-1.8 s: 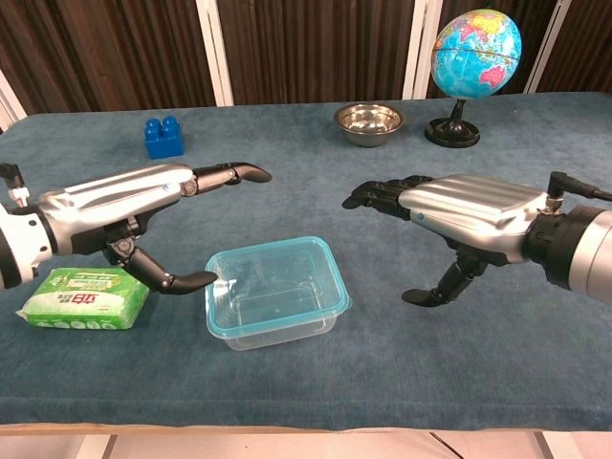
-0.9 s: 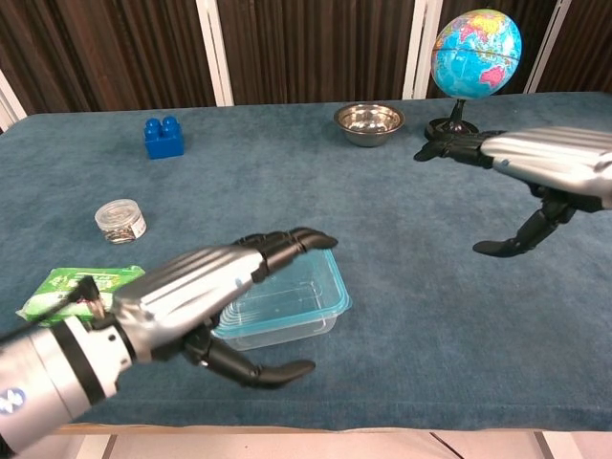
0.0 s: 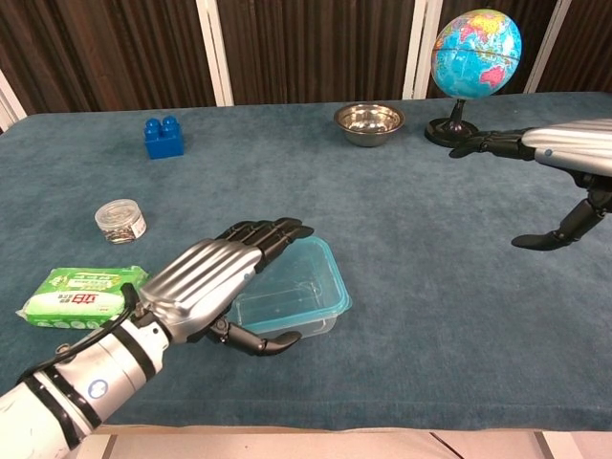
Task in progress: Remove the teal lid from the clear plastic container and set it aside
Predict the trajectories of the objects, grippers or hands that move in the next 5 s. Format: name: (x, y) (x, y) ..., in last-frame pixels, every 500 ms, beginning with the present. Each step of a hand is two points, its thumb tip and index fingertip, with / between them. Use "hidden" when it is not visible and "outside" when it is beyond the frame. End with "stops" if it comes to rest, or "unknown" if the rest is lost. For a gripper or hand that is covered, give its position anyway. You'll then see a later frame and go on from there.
teal plastic lid: (276, 285) (267, 273) (261, 272) (261, 277) (262, 281) (261, 283) (261, 285) (261, 286) (259, 284) stops
clear plastic container: (277, 297) (267, 286) (261, 284) (261, 289) (261, 293) (260, 295) (260, 296) (260, 298) (258, 298) stops
left hand: (299, 335)/(312, 231) (273, 329)/(297, 226) (262, 329)/(291, 236) (262, 335)/(290, 246) (261, 340)/(288, 248) (260, 342)/(289, 250) (260, 343)/(289, 251) (261, 345)/(288, 253) (258, 345)/(286, 254) stops
right hand: (513, 242)/(451, 155) (508, 249)/(447, 164) (457, 273)/(399, 203) (362, 314)/(323, 268) (315, 330)/(294, 298) (309, 329)/(297, 302) (309, 329)/(301, 303) (308, 329)/(304, 302) (303, 322)/(303, 295) (303, 313)/(302, 285) (303, 315)/(303, 286)

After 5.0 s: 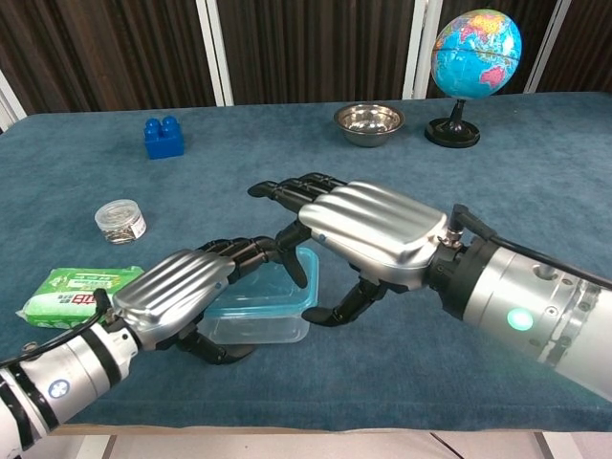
teal plastic lid: (255, 284) (255, 284) (254, 285) (256, 286) (260, 284) (265, 280) (278, 261) (318, 219) (383, 200) (427, 243) (426, 254)
clear plastic container: (254, 301) (254, 302) (253, 305) (253, 309) (258, 313) (263, 313) (273, 299) (284, 297) (289, 304) stops
left hand: (254, 347)/(286, 258) (253, 348)/(286, 261) (251, 351)/(284, 263) (250, 356)/(285, 266) (253, 361)/(290, 261) (258, 362)/(288, 245) (257, 337)/(282, 218) (242, 301)/(260, 197) (215, 280)/(228, 191) (188, 278)/(206, 189) (132, 291)/(168, 195)
right hand: (303, 315)/(303, 286) (303, 307)/(303, 279) (298, 304)/(298, 276) (290, 307)/(290, 283) (288, 310)/(295, 292) (298, 306)/(310, 289) (311, 288)/(328, 273) (338, 244)/(366, 234) (390, 220)/(424, 214) (446, 285)/(382, 190) (568, 279)/(481, 166)

